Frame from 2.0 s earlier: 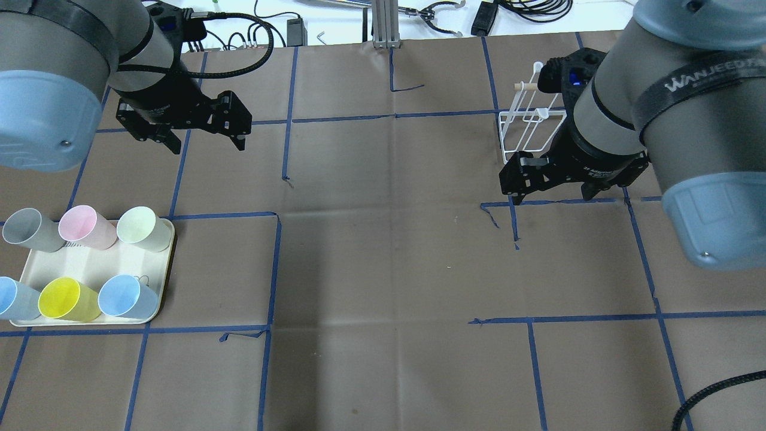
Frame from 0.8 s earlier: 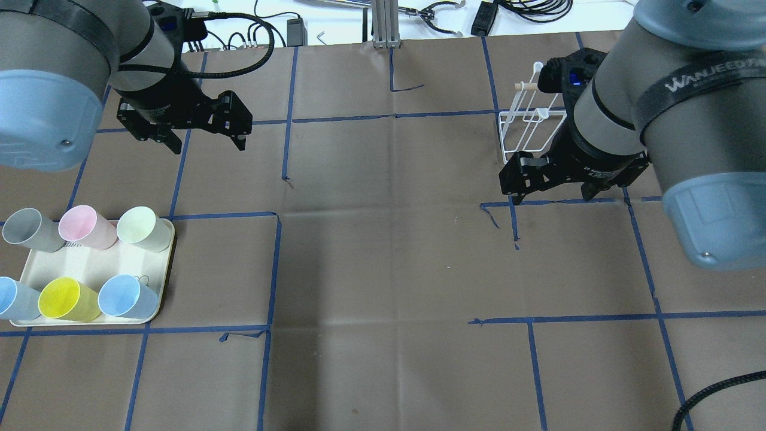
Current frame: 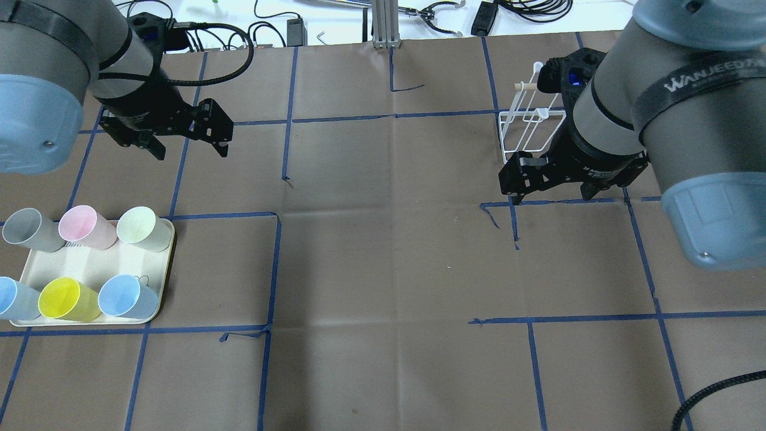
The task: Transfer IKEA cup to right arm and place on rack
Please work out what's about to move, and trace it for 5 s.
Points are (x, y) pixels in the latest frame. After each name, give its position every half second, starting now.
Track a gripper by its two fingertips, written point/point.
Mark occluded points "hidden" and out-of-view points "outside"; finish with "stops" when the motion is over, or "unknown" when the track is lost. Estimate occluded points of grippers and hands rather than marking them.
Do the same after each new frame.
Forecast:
pale greenish-white cup: (144, 229) (144, 229) (144, 229) (144, 229) (144, 229) (141, 230) (139, 231) (133, 227) (111, 205) (98, 180) (136, 146)
robot's left gripper: (153, 156)/(210, 153) (92, 176)/(147, 174) (88, 190)/(138, 188) (119, 208)/(165, 208) (132, 220)/(175, 219) (135, 225)/(177, 224) (143, 226)/(170, 225) (143, 223)/(145, 222) (125, 199)/(126, 199) (102, 177)/(104, 177) (146, 141)/(147, 141)
robot's right gripper: (515, 199)/(579, 196) (515, 199)/(578, 196) (515, 200)/(578, 196) (514, 199)/(578, 196) (515, 199)/(578, 196) (515, 200)/(578, 196) (515, 200)/(578, 197) (516, 200)/(579, 196) (516, 200)/(580, 196) (512, 199)/(576, 197) (485, 149)/(541, 162)

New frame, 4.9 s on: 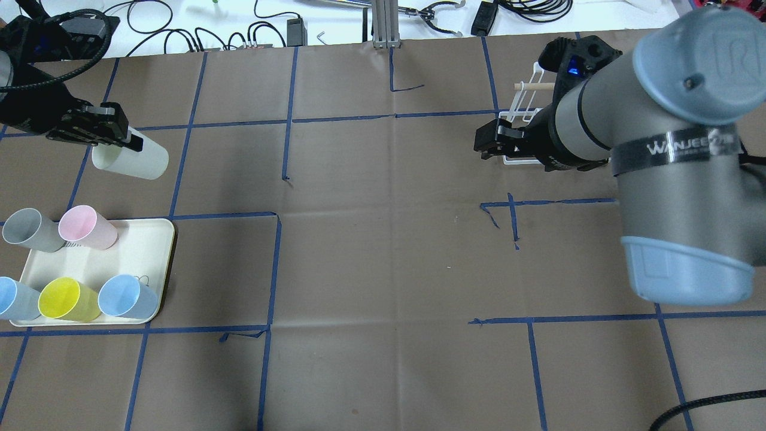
pale greenish-white cup: (129, 153) (174, 104) (218, 74) (261, 89) (292, 99) (336, 110) (338, 111) (339, 111) (341, 112) stops
robot's left gripper: (137, 149)/(138, 149) (178, 92)/(178, 92) (225, 73)/(226, 73) (269, 100)/(270, 100) (308, 120)/(309, 121) (338, 126)/(339, 127) (340, 127)/(340, 128) (341, 128)/(342, 129) (342, 128)/(343, 129) stops
robot's right gripper: (487, 157)/(545, 167) (474, 117)/(524, 140) (457, 87)/(485, 135) (449, 82)/(456, 143) (436, 85)/(437, 144) (415, 93)/(411, 150) (405, 96)/(403, 151) (371, 91)/(373, 146) (362, 93)/(366, 148) (352, 91)/(356, 145) (346, 87)/(351, 142)

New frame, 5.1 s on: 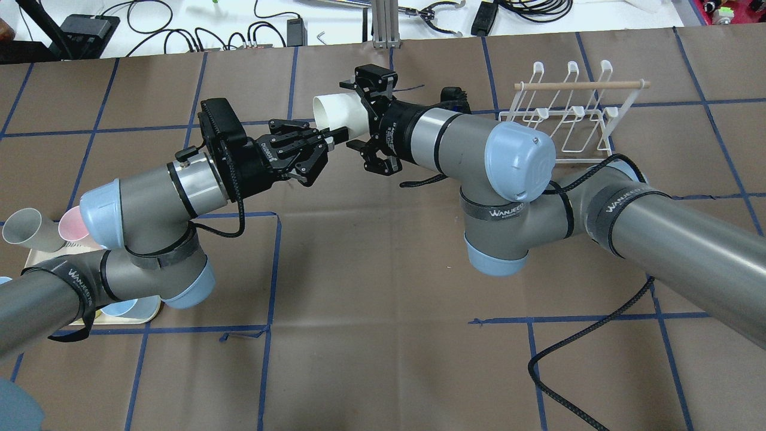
pale greenish-white cup: (346, 114) (346, 115) (346, 116) (346, 116) (347, 115) (359, 99) (421, 63) (496, 34) (537, 31) (547, 41) (547, 49)
robot's left gripper: (347, 130)/(348, 131) (348, 130)/(348, 131) (348, 130)/(348, 131) (343, 124)/(353, 136) (322, 113)/(347, 141) (276, 99)/(306, 123) (234, 88)/(271, 96) (223, 93)/(265, 93) (211, 123)/(260, 117) (170, 146)/(229, 138) (152, 174)/(213, 170)
robot's right gripper: (345, 87)/(350, 141) (345, 87)/(350, 140) (343, 93)/(347, 132) (343, 92)/(347, 132) (345, 89)/(349, 129) (372, 63)/(375, 103) (445, 18)/(457, 53) (490, 7)/(517, 24) (520, 10)/(553, 11) (532, 28)/(564, 27) (532, 32)/(562, 32)

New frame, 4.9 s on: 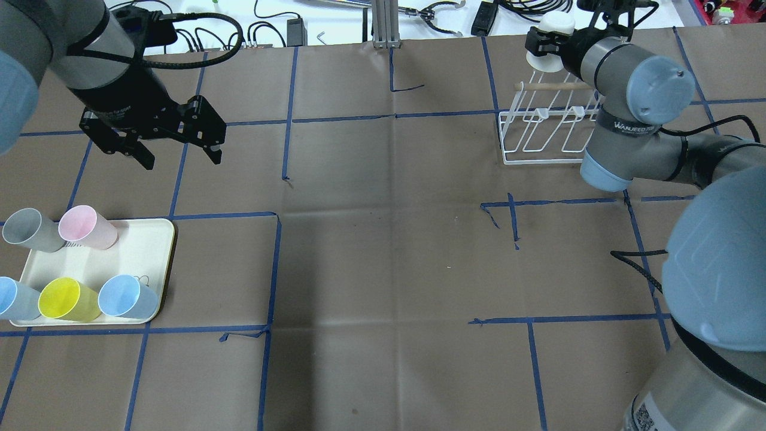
pale greenish-white cup: (548, 47) (540, 64) (533, 85) (533, 84) (534, 83) (534, 83) (534, 83) hidden hidden hidden hidden
light blue cup: (127, 297) (127, 297) (127, 297) (127, 297) (127, 297) (127, 297) (127, 297) (124, 299) (117, 292) (63, 236) (87, 179)
robot's left gripper: (155, 168)/(216, 163) (120, 210)/(182, 209) (100, 263)/(158, 263) (82, 284)/(136, 286) (100, 284)/(149, 285) (120, 295)/(165, 296) (124, 300)/(165, 301) (138, 303)/(142, 303) (121, 282)/(123, 282) (68, 226)/(69, 226) (62, 173)/(63, 173)
robot's right gripper: (532, 32)/(563, 32) (526, 43)/(556, 42) (521, 48)/(562, 48) (520, 26)/(562, 30) outside/(530, 11) outside/(486, 32) outside/(467, 52) outside/(466, 60) stops

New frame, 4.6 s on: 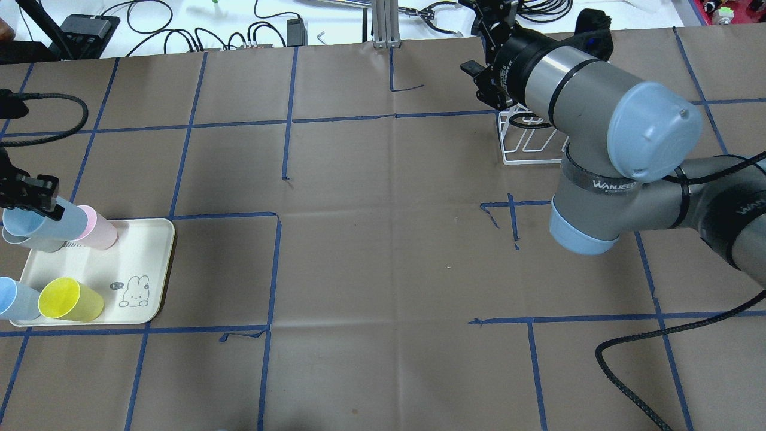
light blue cup: (44, 218) (105, 164) (165, 110) (225, 55) (263, 64) (298, 79) (334, 94) (353, 102) stops
robot's left gripper: (52, 209)/(53, 209) (80, 151)/(81, 151) (153, 67)/(154, 67) (223, 58)/(224, 59) (274, 70)/(275, 70) (308, 96)/(309, 96) (337, 118)/(338, 119) (351, 124)/(352, 125) stops
robot's right gripper: (464, 1)/(465, 62) (464, 1)/(465, 62) (463, 4)/(465, 65) (462, 15)/(463, 75) (457, 29)/(460, 85) (437, 46)/(441, 100) (403, 51)/(407, 104) (381, 52)/(387, 105) (374, 57)/(381, 110) (374, 64)/(381, 116) (367, 66)/(374, 118)

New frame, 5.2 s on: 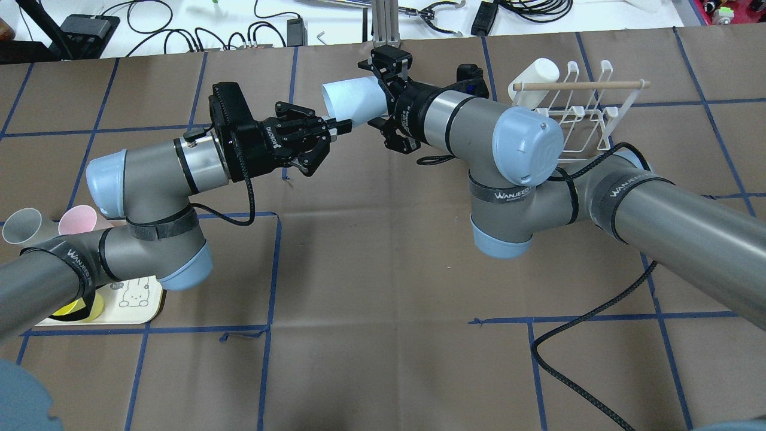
light blue cup: (356, 102) (355, 102) (355, 102) (356, 103) (356, 103) (356, 103) (362, 98) (406, 69) (484, 43) (575, 23) (594, 34)
robot's left gripper: (351, 123)/(352, 123) (351, 123)/(352, 123) (351, 122)/(351, 123) (350, 120)/(352, 123) (342, 110)/(356, 131) (319, 99)/(343, 134) (268, 84)/(295, 114) (226, 52)/(260, 66) (220, 54)/(264, 55) (201, 112)/(253, 107) (165, 150)/(225, 147)
robot's right gripper: (360, 67)/(369, 119) (351, 71)/(360, 123) (348, 75)/(357, 122) (347, 79)/(354, 117) (347, 79)/(354, 117) (347, 78)/(355, 116) (353, 75)/(360, 113) (417, 30)/(424, 68) (488, 6)/(507, 32) outside/(587, 5) (596, 14)/(630, 11)

